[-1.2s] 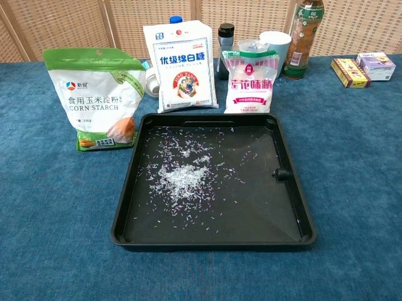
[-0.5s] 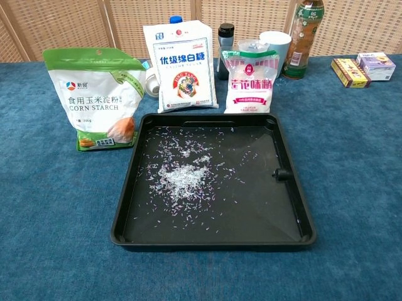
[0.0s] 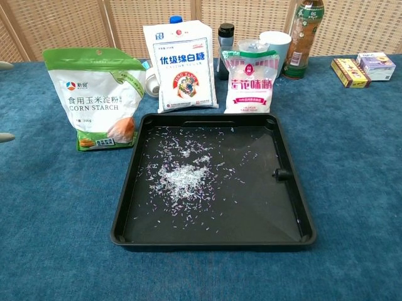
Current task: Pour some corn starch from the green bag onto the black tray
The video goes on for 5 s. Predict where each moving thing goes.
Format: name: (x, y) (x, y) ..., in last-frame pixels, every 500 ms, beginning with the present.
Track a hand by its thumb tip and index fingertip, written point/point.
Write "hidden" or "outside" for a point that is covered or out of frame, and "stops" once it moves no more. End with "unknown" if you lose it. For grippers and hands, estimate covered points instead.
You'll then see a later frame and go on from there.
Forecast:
green and white corn starch bag: (99, 98) (99, 98) (100, 94) (100, 76) (66, 45) (85, 62) (116, 81) (137, 91) (142, 99) (149, 105) (158, 110)
five-fingered robot hand: (14, 137)/(13, 66) (69, 140)/(73, 80) (96, 141)/(104, 104) (92, 117)/(100, 94) (47, 87)/(57, 65) (55, 81)/(71, 60) (88, 75)/(105, 61) (109, 74)/(126, 65) (115, 75)/(131, 69) (124, 76)/(140, 72) (133, 80)/(149, 77)

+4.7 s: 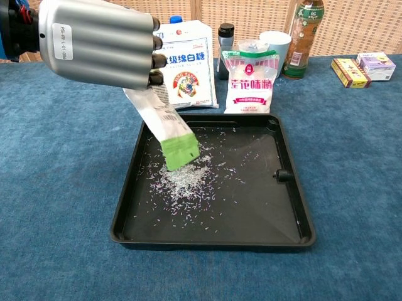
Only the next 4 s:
green and white corn starch bag: (154, 107) (161, 112) (139, 58) (111, 34) (92, 48) (102, 73) (103, 117) (108, 154) (109, 170)
five-fingered robot hand: (129, 78)/(144, 74) (136, 82)/(152, 79) (109, 58)/(124, 41) (92, 75)/(100, 49) (84, 88)/(92, 65) (93, 117)/(99, 93) (96, 152)/(98, 87) outside outside

